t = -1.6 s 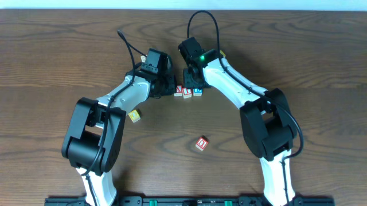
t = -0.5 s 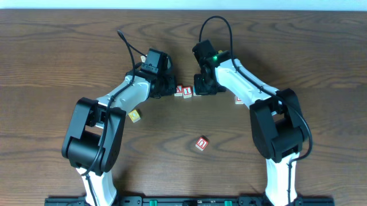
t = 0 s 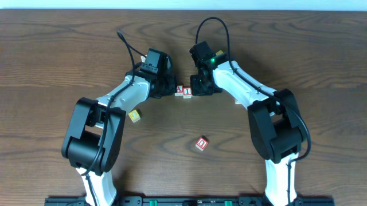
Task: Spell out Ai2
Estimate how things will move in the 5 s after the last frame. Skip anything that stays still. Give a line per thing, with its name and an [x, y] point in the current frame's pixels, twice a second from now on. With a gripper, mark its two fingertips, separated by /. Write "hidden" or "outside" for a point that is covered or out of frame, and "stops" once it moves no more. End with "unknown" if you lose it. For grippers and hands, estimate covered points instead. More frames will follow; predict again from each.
robot's left gripper: [173, 88]/[174, 88] [174, 88]/[174, 88] [168, 90]/[169, 90] [147, 74]/[147, 74] [103, 69]/[104, 69] [102, 69]/[103, 69] [102, 69]/[103, 68] [102, 69]/[103, 68] [103, 68]/[103, 68] [102, 68]/[103, 68] [118, 79]/[118, 79]
robot's right gripper: [201, 92]/[201, 92] [202, 92]/[202, 92] [209, 85]/[209, 85] [202, 91]/[202, 91] [193, 104]/[193, 104] [189, 109]/[189, 109] [187, 104]/[187, 104] [187, 100]/[187, 100] [188, 97]/[188, 97] [187, 96]/[187, 96] [198, 64]/[198, 64]

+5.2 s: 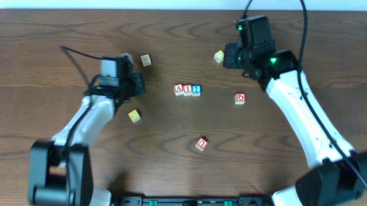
robot's left gripper: [141, 81]/[141, 81] [164, 84]/[165, 84] [171, 86]/[172, 85] [171, 87]/[171, 87] [174, 85]/[174, 84] [174, 85]/[174, 85] [141, 67]/[155, 64] [111, 59]/[143, 65] [106, 74]/[139, 80] [63, 126]/[98, 120] [79, 144]/[108, 137]
robot's right gripper: [231, 53]/[231, 53] [225, 68]/[225, 68] [225, 69]/[225, 69] [225, 69]/[225, 69] [225, 69]/[225, 69] [226, 70]/[226, 70] [212, 58]/[239, 57] [212, 40]/[242, 38] stops

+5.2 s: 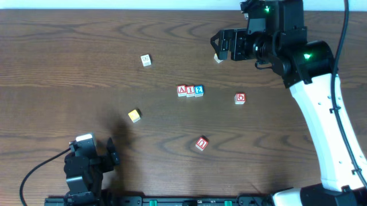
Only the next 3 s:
robot's right gripper: [211, 41]/[241, 39] [211, 41]/[241, 38] [211, 41]/[241, 38] [225, 55]/[258, 48] [242, 125]/[273, 108] [233, 152]/[258, 135] [233, 152]/[257, 136]

